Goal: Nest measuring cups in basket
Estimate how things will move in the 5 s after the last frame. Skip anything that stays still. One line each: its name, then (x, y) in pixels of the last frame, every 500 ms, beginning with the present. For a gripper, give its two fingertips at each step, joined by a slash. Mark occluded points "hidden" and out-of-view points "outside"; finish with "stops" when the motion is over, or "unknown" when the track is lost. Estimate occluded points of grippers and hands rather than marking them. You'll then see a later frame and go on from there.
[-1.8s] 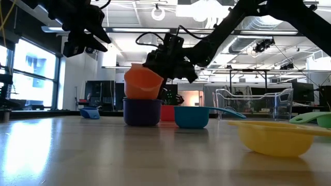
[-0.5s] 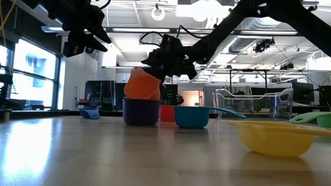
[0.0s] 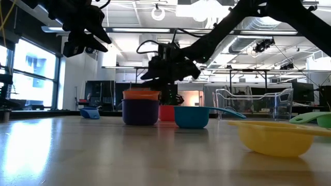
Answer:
orange measuring cup: (141, 102) (141, 110) (141, 110) (141, 110) (141, 110) (141, 110) (141, 110) (138, 110) (134, 110) stops
purple measuring cup: (140, 112) (140, 112) (140, 112) (140, 112) (140, 112) (140, 112) (140, 112) (137, 112) (133, 112) stops
robot's left gripper: (107, 51)/(110, 44) (107, 51)/(110, 44) (96, 63)/(98, 59) (90, 77)/(90, 74) (98, 97)/(99, 96) (106, 109)/(107, 109) (112, 107)/(113, 107) (114, 107)/(114, 106) (116, 105)/(117, 105) (103, 109)/(104, 108) (104, 84)/(105, 82)
robot's right gripper: (141, 79)/(140, 85) (142, 74)/(142, 80) (125, 76)/(126, 81) (134, 83)/(138, 86) (143, 92)/(147, 94) (145, 100)/(149, 102) (143, 103)/(147, 105) (138, 103)/(142, 105) (135, 101)/(139, 104) (137, 92)/(142, 94) (148, 75)/(152, 77)

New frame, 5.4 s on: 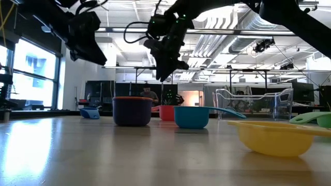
red measuring cup: (167, 113) (167, 113) (167, 113) (167, 113) (168, 113) (167, 109) (155, 92) (141, 75) (136, 78) (131, 83) (131, 91)
robot's left gripper: (105, 64)/(107, 62) (104, 61)/(106, 60) (104, 61)/(106, 60) (104, 62)/(106, 60) (104, 62)/(106, 60) (103, 62)/(106, 61) (102, 59)/(104, 57) (95, 56)/(96, 54) stops
robot's right gripper: (158, 80)/(161, 81) (179, 85)/(182, 86) (182, 104)/(186, 104) (177, 105)/(181, 105) (180, 110)/(184, 110) (181, 109)/(181, 110) (167, 87)/(168, 87) (156, 72)/(156, 72) (154, 76)/(154, 76) (148, 78)/(148, 78) (147, 87)/(147, 87)

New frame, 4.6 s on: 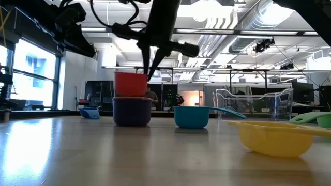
red measuring cup: (130, 84) (131, 93) (132, 101) (131, 106) stops
robot's right gripper: (146, 81)/(147, 81) (147, 87)/(147, 87) (144, 87)/(151, 88) (145, 87)/(153, 89) (147, 87)/(156, 88) (149, 94)/(157, 95) (146, 98)/(155, 100) (154, 88)/(162, 90) (169, 68)/(175, 69) (188, 67)/(191, 67) (192, 54)/(195, 55)

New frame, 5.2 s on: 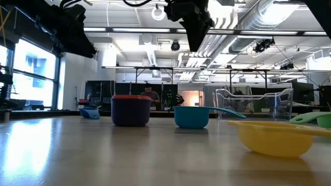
robot's left gripper: (93, 57)/(96, 53) (95, 55)/(98, 51) (95, 55)/(98, 51) (97, 53)/(99, 49) (100, 50)/(102, 47) (121, 34)/(123, 32) (138, 53)/(139, 52) (146, 75)/(147, 73) (144, 93)/(144, 92) (137, 105)/(138, 104) (132, 110)/(132, 109)
robot's right gripper: (193, 52)/(195, 52) (193, 51)/(195, 51) (197, 31)/(199, 32) (202, 27)/(204, 28) (218, 42)/(220, 44) (224, 46)/(226, 49) (222, 45)/(225, 48) (222, 45)/(225, 48) (220, 46)/(223, 49) (218, 52)/(222, 55) (217, 52)/(221, 55)

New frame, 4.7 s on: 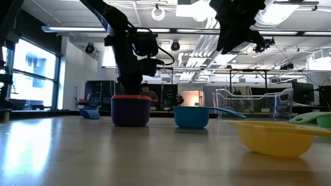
purple measuring cup: (130, 113) (133, 113) (135, 113) (137, 113) stops
robot's left gripper: (137, 108)/(137, 107) (127, 111)/(127, 110) (115, 112)/(115, 111) (103, 113)/(103, 112) (93, 113)/(94, 111) (83, 89)/(84, 87) (93, 51)/(93, 48) (91, 30)/(92, 27) stops
robot's right gripper: (217, 52)/(221, 55) (217, 52)/(221, 55) (218, 52)/(222, 55) (218, 52)/(222, 55) (221, 48)/(224, 52) (218, 46)/(221, 50) (209, 42)/(212, 47) (196, 51)/(202, 59) (189, 78)/(195, 85) (193, 93)/(200, 97) (198, 107)/(205, 110)

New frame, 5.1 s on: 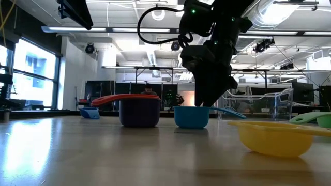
teal measuring cup: (196, 116) (193, 112) (190, 108) (174, 92) (155, 74) (139, 62) (136, 73) (138, 82) (141, 87) (140, 91) (141, 92)
robot's right gripper: (198, 107)/(205, 110) (201, 111)/(205, 112) (202, 110)/(202, 110) (200, 92)/(200, 92) (176, 68)/(176, 68) (154, 67)/(154, 67) (154, 68)/(154, 68) (160, 80)/(160, 80) (159, 86)/(159, 86) stops

